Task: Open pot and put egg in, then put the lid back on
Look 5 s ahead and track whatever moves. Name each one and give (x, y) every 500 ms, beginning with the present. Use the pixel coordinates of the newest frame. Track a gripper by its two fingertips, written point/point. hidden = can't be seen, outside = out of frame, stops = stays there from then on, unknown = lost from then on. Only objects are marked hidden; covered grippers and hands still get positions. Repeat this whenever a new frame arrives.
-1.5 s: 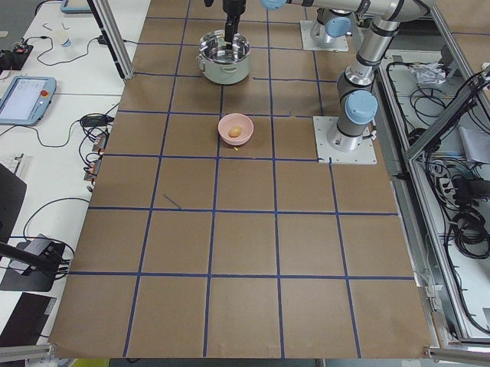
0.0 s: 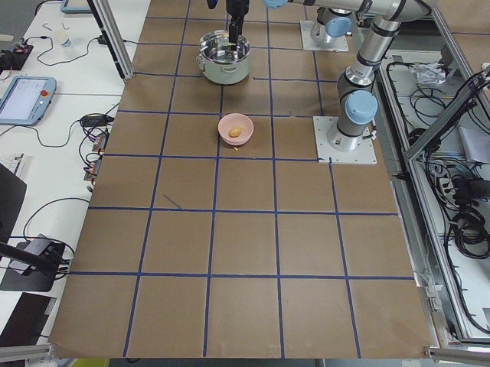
glass pot lid: (224, 46) (224, 46) (224, 46) (224, 46) (224, 46) (224, 46) (224, 46) (224, 41) (223, 32) (221, 23) (221, 21)
robot's left gripper: (234, 51)/(238, 36) (234, 51)/(239, 36) (234, 51)/(238, 36) (234, 51)/(238, 36) (234, 51)/(238, 36) (233, 53)/(237, 38) (230, 69)/(235, 53) (229, 100)/(234, 85) (233, 119)/(237, 104) (236, 132)/(241, 116) (236, 138)/(244, 124)
robot's right gripper: (231, 1)/outside (222, 14)/(224, 5) (216, 33)/(219, 23) (217, 39)/(220, 29) (220, 41)/(222, 32) (220, 42)/(222, 35) (220, 41)/(222, 36) (219, 31)/(220, 26) (217, 20)/(218, 15) stops

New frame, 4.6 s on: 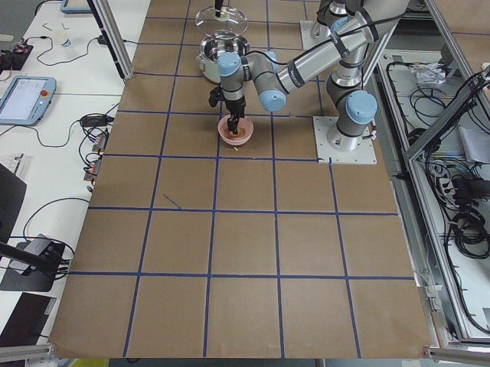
glass pot lid: (221, 21) (221, 21) (222, 14) (222, 5) (226, 1) stops
robot's left gripper: (236, 134)/(242, 119) (236, 139)/(244, 124) (236, 141)/(245, 127) (237, 140)/(246, 127) (236, 140)/(245, 126) (229, 135)/(239, 122) (226, 136)/(237, 122) stops
robot's right gripper: (217, 17)/(219, 12) (217, 16)/(218, 11) (216, 7)/(217, 2) outside outside stops

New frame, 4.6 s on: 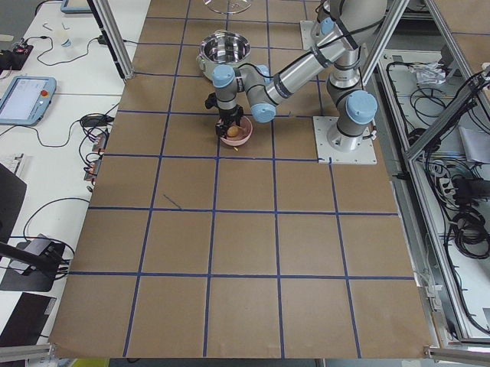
brown egg: (233, 131) (233, 132) (233, 132) (233, 132) (234, 132) (234, 132) (233, 132) (233, 132) (232, 132) (224, 128) (220, 115)
robot's left gripper: (226, 138)/(238, 126) (227, 138)/(239, 127) (229, 138)/(237, 130) (230, 138)/(237, 131) (231, 138)/(238, 131) (230, 139)/(239, 131) (230, 139)/(238, 131) (231, 138)/(237, 132) (230, 138)/(236, 132) (222, 136)/(229, 130) (215, 127)/(222, 121)

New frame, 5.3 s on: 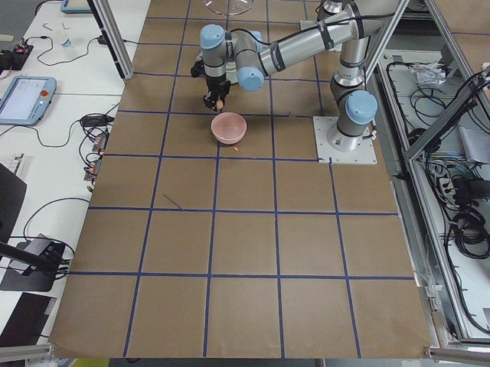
glass pot lid: (228, 1) hidden hidden hidden (228, 1) (228, 1) (228, 2) (228, 19) (228, 33) (227, 37) (227, 41)
brown egg: (219, 104) (219, 59) (220, 47) (221, 52) (222, 58) hidden hidden hidden hidden hidden hidden
robot's left gripper: (216, 111)/(222, 105) (213, 64)/(219, 59) (216, 49)/(223, 45) (219, 62)/(226, 58) (217, 61)/(227, 56) (220, 49)/(233, 41) (228, 40)/(238, 28) (237, 50)/(242, 36) (232, 52)/(237, 38) stops
robot's right gripper: outside outside outside outside outside outside outside (224, 12)/(227, 8) (224, 28)/(226, 24) (224, 35)/(226, 31) (222, 38)/(225, 33)

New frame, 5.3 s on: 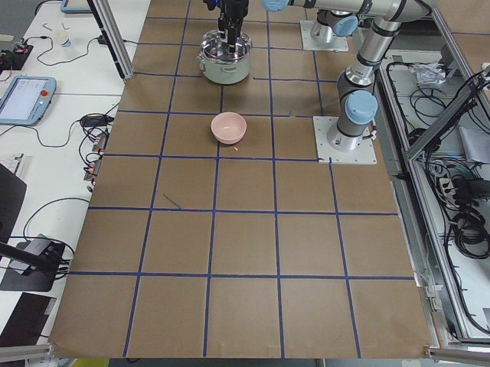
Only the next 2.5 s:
robot's right gripper: (222, 39)/(225, 34) (222, 39)/(224, 34) (221, 39)/(224, 35) (221, 39)/(223, 34) (217, 34)/(221, 27) (213, 5)/outside

